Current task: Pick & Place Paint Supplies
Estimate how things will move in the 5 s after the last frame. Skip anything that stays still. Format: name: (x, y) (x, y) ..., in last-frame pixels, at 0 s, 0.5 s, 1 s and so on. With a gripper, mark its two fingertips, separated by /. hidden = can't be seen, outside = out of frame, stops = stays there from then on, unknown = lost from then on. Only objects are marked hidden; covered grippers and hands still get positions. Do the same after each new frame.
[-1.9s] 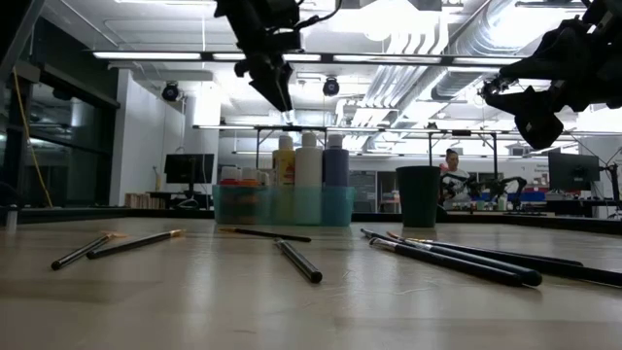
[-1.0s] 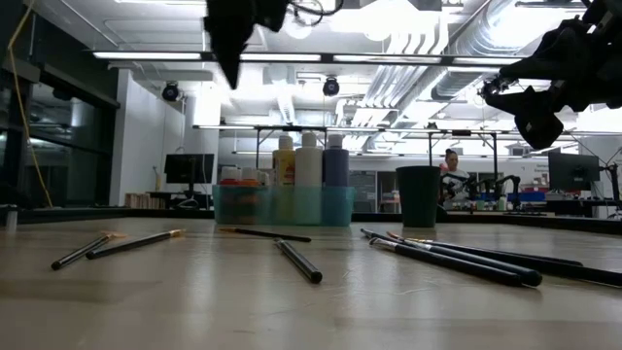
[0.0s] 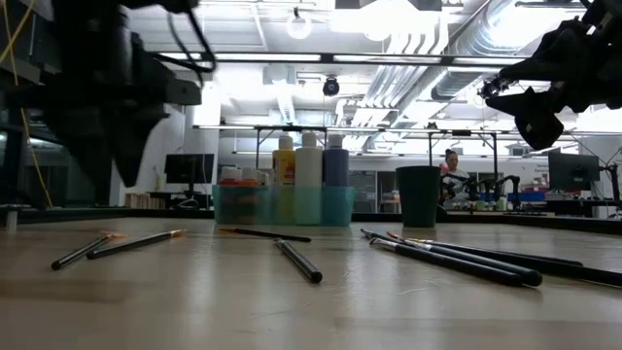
black paintbrush with orange fan bristles: (87, 249) (87, 249) (87, 249) (82, 250) (64, 243) (81, 203) (162, 124) (279, 59) (316, 43) (325, 36) (324, 35)
robot's left gripper: (103, 176)/(130, 178) (108, 200)/(136, 202) (91, 217)/(119, 223) (92, 238)/(119, 244) (107, 243)/(108, 243) (129, 206)/(129, 206) (223, 101)/(223, 101) outside outside outside outside
robot's right gripper: (499, 75)/(487, 100) (499, 75)/(487, 100) (499, 75)/(487, 101) (498, 80)/(487, 105) (498, 81)/(487, 106) (498, 80)/(487, 105) (498, 80)/(487, 105) (498, 31)/(483, 62) outside/(438, 26) outside/(354, 10) outside

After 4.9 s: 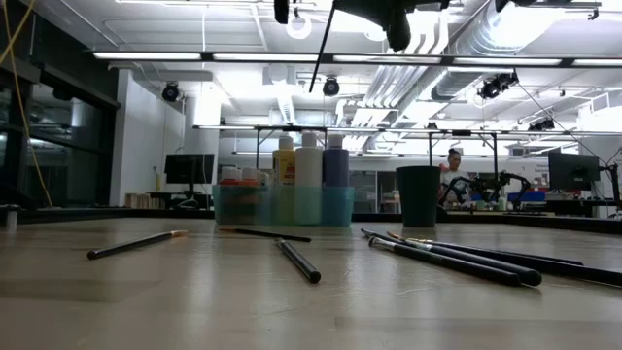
black paintbrush with orange fan bristles: (325, 36) (322, 31) (355, 74) (386, 112) (418, 151) (414, 154) (421, 169) (426, 177) stops
robot's left gripper: outside outside outside outside outside outside (294, 24)/(296, 11) (229, 108)/(238, 98) (188, 176)/(203, 172) (163, 210)/(184, 212) (162, 232)/(182, 236)
robot's right gripper: outside/(332, 2) outside (351, 41)/(351, 41) (405, 92)/(405, 92) (413, 122)/(414, 122) (413, 127)/(416, 127) (407, 123)/(418, 128) (411, 110)/(424, 117) (424, 76)/(436, 85) (422, 78)/(432, 89) (420, 75)/(429, 87)

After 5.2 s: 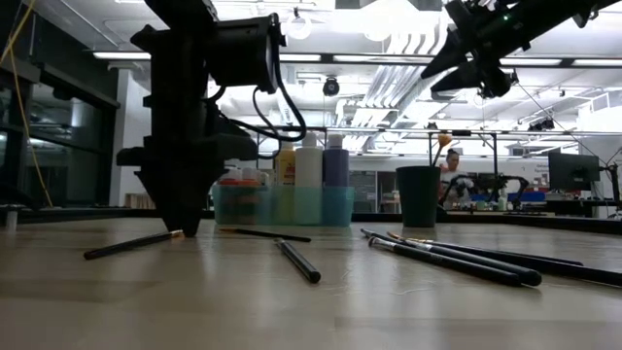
black paintbrush with small golden tip: (134, 244) (86, 236) (142, 203) (310, 71) (333, 47) (336, 43) (344, 45) (357, 57) (371, 68) (399, 104) (409, 137)
robot's left gripper: (166, 234)/(178, 237) (167, 237)/(167, 237) (209, 189)/(209, 189) (333, 21)/(333, 21) outside outside outside outside outside outside outside
robot's right gripper: (421, 76)/(430, 88) (420, 76)/(429, 88) (418, 67)/(424, 82) (407, 5)/(402, 26) outside outside outside outside (357, 37)/(357, 37) (397, 84)/(398, 84) (406, 118)/(406, 118)

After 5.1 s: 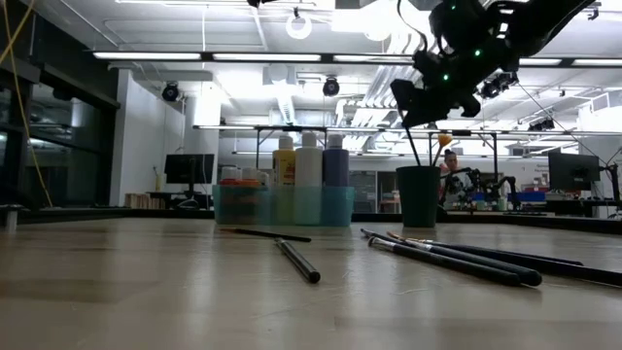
black paintbrush with small golden tip: (411, 144) (412, 172) (412, 184) stops
robot's left gripper: outside outside (283, 64)/(286, 59) (248, 136)/(232, 137) (233, 200)/(208, 203) (228, 221)/(204, 223) (231, 220)/(206, 222) (228, 232)/(203, 234) (217, 235)/(206, 235) (213, 235)/(212, 235) (212, 228)/(212, 228)
robot's right gripper: (404, 124)/(404, 124) (404, 136)/(409, 137) (404, 122)/(415, 126) (401, 86)/(409, 94) (401, 78)/(408, 88) stops

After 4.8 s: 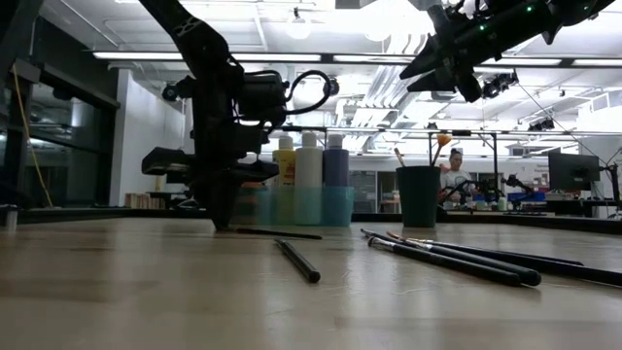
thin black paintbrush with orange tip: (271, 233) (276, 213) (301, 175) (336, 139) (348, 129) (348, 130) (348, 131) (348, 131) (348, 132) (350, 131) (355, 128)
robot's left gripper: (212, 235)/(212, 235) (210, 212)/(210, 212) (251, 163)/(251, 163) (286, 121)/(286, 121) stops
robot's right gripper: (400, 77)/(407, 88) (400, 76)/(406, 87) (395, 65)/(400, 78) (381, 38)/(384, 54) (367, 66)/(371, 69) (339, 106)/(345, 104) (319, 128)/(327, 123) (314, 127)/(321, 124) (308, 126)/(313, 124) stops

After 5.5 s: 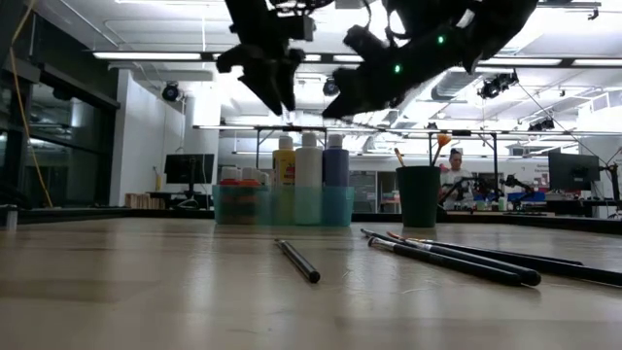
thin black paintbrush with orange tip: (360, 124) (391, 91) (421, 98) (419, 126) (416, 151) (416, 153) (415, 160) (411, 173) (407, 183) stops
robot's left gripper: (291, 109)/(280, 113) (289, 87)/(281, 91) (289, 87)/(282, 91) (289, 87)/(282, 91) (289, 88)/(282, 91) (289, 88)/(281, 91) (289, 88)/(282, 91) (289, 88)/(282, 91) (289, 88)/(281, 91) (283, 91)/(277, 93) (264, 113)/(262, 109)
robot's right gripper: (323, 114)/(323, 114) (370, 83)/(370, 83) (406, 82)/(406, 82) (405, 106)/(405, 106) (400, 128)/(400, 128) (399, 130)/(399, 130) (397, 134)/(398, 134) (396, 133)/(400, 134) (395, 99)/(398, 100) (412, 63)/(415, 65) (438, 54)/(440, 58)

